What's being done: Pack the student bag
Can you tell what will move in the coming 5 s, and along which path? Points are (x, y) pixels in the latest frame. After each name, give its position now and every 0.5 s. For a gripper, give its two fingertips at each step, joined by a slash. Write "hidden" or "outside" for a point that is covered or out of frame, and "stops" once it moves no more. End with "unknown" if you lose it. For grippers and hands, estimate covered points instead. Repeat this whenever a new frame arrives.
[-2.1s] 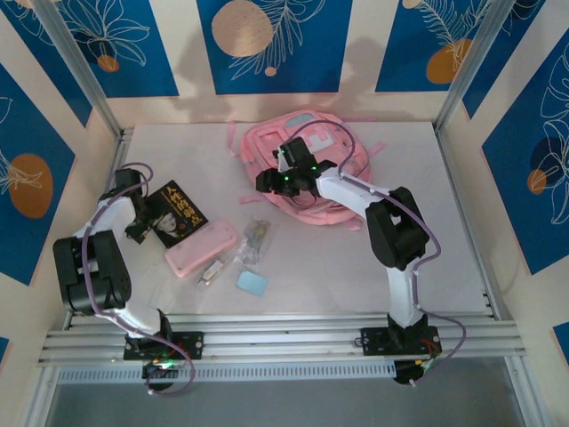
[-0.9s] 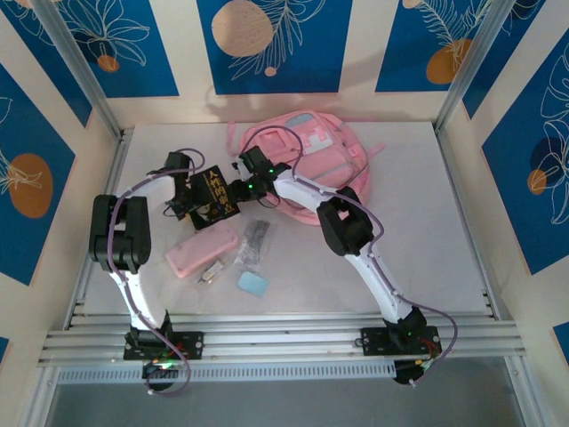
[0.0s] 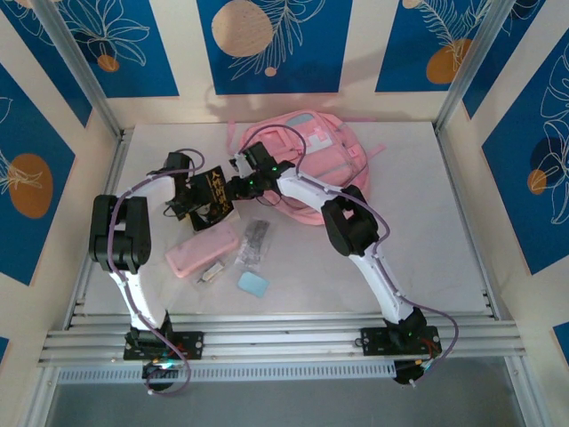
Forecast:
black book with gold lettering: (209, 198) (208, 198) (209, 197) (223, 188) (238, 180) (247, 175) (251, 171) (247, 154) (246, 145) (270, 149) (339, 149)
robot's left gripper: (192, 213)/(209, 204) (192, 213)/(209, 203) (193, 213)/(210, 202) (205, 196)/(224, 178) (222, 189)/(236, 170) (231, 189)/(244, 172) (245, 171)/(247, 168) (235, 152)/(237, 149) (245, 145)/(246, 142) (244, 154)/(248, 145) (283, 143)/(297, 140)
robot's right gripper: (224, 197)/(229, 197) (220, 196)/(227, 196) (225, 195)/(225, 195) (236, 176)/(237, 176) (257, 173)/(257, 173) (268, 170)/(268, 170) (274, 168)/(275, 169) (264, 160)/(279, 179) (248, 153)/(257, 176) (265, 158)/(265, 161) (346, 158)/(348, 161)

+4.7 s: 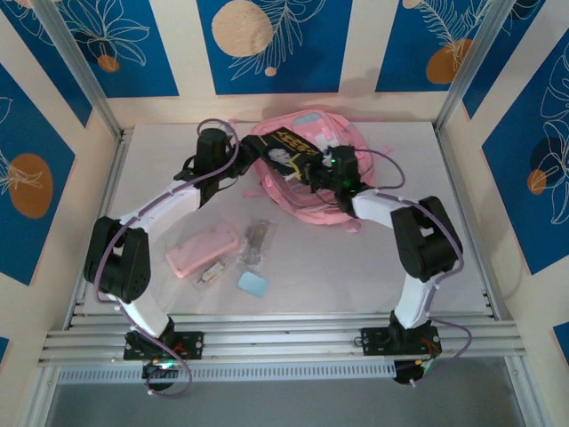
black book with gold lettering: (284, 152) (364, 154) (393, 179) (397, 180) (407, 181) (407, 181) (368, 174) (330, 166) (327, 166) hidden hidden
robot's left gripper: (256, 155)/(265, 145) (299, 156)/(314, 158) (308, 186)/(323, 197) (300, 186)/(316, 201) (309, 194)/(310, 194) (309, 175)/(309, 175) (318, 153)/(319, 153) (325, 150)/(325, 150) (327, 149)/(327, 149) (309, 172)/(321, 166) (261, 194)/(272, 184)
robot's right gripper: (291, 160)/(291, 164) (373, 163)/(375, 166) (397, 190)/(399, 194) (400, 191)/(401, 194) (404, 192)/(405, 196) (422, 194)/(423, 198) (370, 184)/(372, 187) (329, 166)/(331, 170) (364, 159)/(382, 177) (380, 173)/(398, 193) (347, 180)/(368, 194)

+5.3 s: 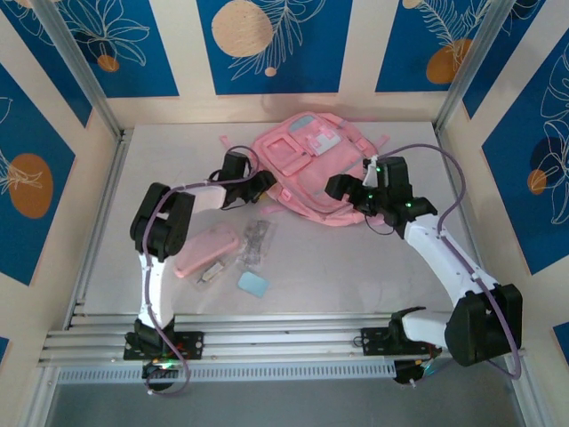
pink backpack: (319, 168) (323, 166) (325, 165) (327, 165) (329, 164) (333, 166) (329, 166) (323, 166) (321, 164) (318, 163) (322, 167)
robot's left gripper: (269, 191)/(277, 183) (281, 180)/(281, 180) (289, 179)/(289, 179) (294, 180)/(294, 179) (293, 178)/(293, 178) (295, 181)/(295, 181) (290, 182)/(291, 182) (282, 168)/(282, 167) (256, 177)/(275, 159) (279, 183)/(285, 175) (284, 184)/(286, 183)
robot's right gripper: (328, 186)/(349, 197) (294, 211)/(306, 213) (284, 207)/(300, 207) (289, 198)/(310, 196) (298, 195)/(300, 195) (308, 212)/(309, 212) (333, 227)/(334, 227) (353, 218)/(355, 218) (292, 210)/(293, 210) (273, 208)/(275, 208) (316, 227)/(317, 227)

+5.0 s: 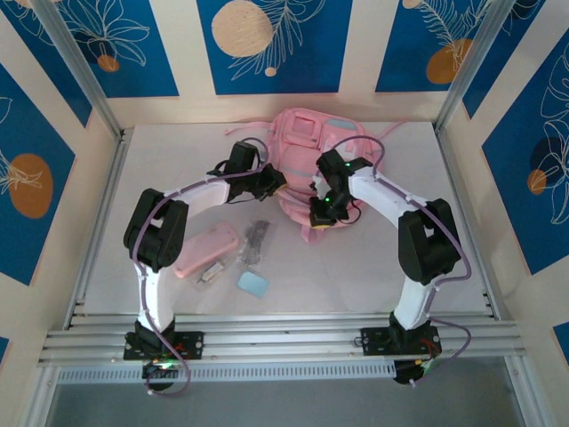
pink backpack: (322, 167) (317, 165) (305, 161) (305, 164) (306, 165) (308, 164) (307, 163) (300, 164) (296, 167) stops
robot's left gripper: (284, 184)/(286, 183) (278, 175)/(279, 174) (248, 184)/(268, 166) (262, 201)/(277, 183) (271, 197)/(271, 197) (274, 195)/(274, 195) (264, 194)/(264, 194) (250, 193)/(250, 193) (247, 198)/(247, 197) (247, 197)/(248, 197) (239, 192)/(253, 188)
robot's right gripper: (315, 227)/(316, 227) (361, 213)/(362, 213) (318, 195)/(319, 196) (294, 203)/(295, 204) (337, 220)/(338, 220) (369, 191)/(370, 191) (354, 185)/(375, 187) (329, 170)/(349, 172) (306, 185)/(325, 187) (293, 202)/(309, 205) (338, 174)/(348, 180)

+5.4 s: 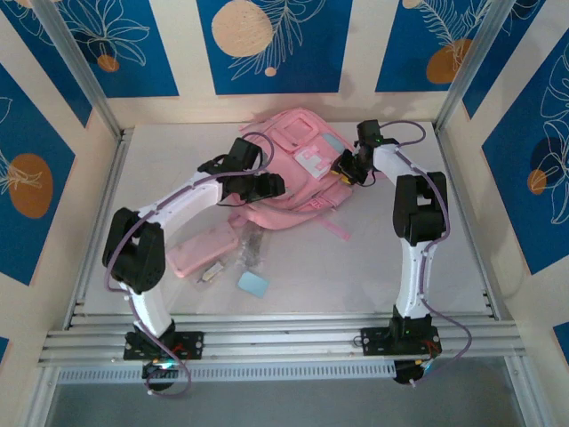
pink backpack: (293, 169) (311, 173) (317, 181) (309, 183) (306, 184) (300, 183) (298, 183) (298, 183) (300, 183) (309, 179) (316, 172)
robot's left gripper: (265, 194)/(281, 190) (276, 195)/(291, 191) (277, 184)/(293, 183) (275, 198)/(290, 199) (262, 191)/(284, 196) (282, 213)/(298, 214) (289, 222)/(296, 223) (291, 226)/(295, 226) (290, 224)/(290, 224) (260, 206)/(260, 206) (285, 203)/(285, 203)
robot's right gripper: (334, 172)/(342, 178) (352, 182)/(352, 182) (347, 208)/(347, 208) (349, 208)/(349, 208) (347, 209)/(347, 210) (333, 211)/(333, 211) (331, 210)/(331, 211) (331, 211)/(331, 211) (334, 210)/(334, 211) (346, 202)/(346, 203) (360, 170)/(365, 178)

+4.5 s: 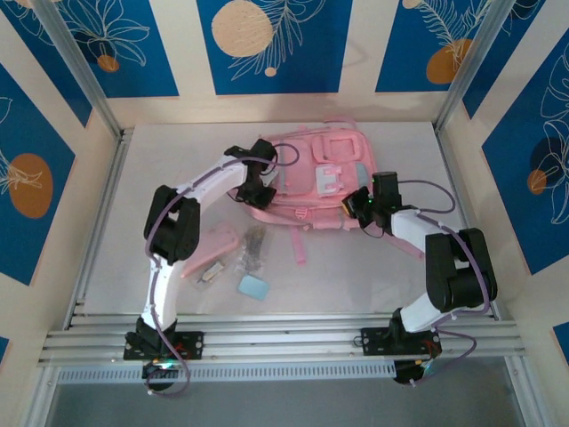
pink backpack: (309, 179) (316, 172) (320, 170) (321, 173) (325, 179) (329, 180) (327, 178) (326, 176) (329, 174) (326, 173) (322, 172)
robot's left gripper: (260, 207)/(260, 207) (284, 203)/(284, 203) (304, 191)/(304, 191) (309, 201)/(309, 201) (264, 193)/(264, 193) (293, 214)/(293, 214) (331, 208)/(331, 208) (332, 211)/(332, 211) (284, 191)/(284, 191) (259, 166)/(283, 170) (199, 209)/(229, 204)
robot's right gripper: (346, 203)/(346, 203) (360, 171)/(364, 178) (340, 182)/(347, 197) (322, 192)/(323, 193) (337, 203)/(338, 204) (370, 189)/(371, 190) (369, 175)/(385, 192) (353, 209)/(361, 221) (360, 210)/(360, 211) (344, 202)/(353, 213) (325, 191)/(346, 206)

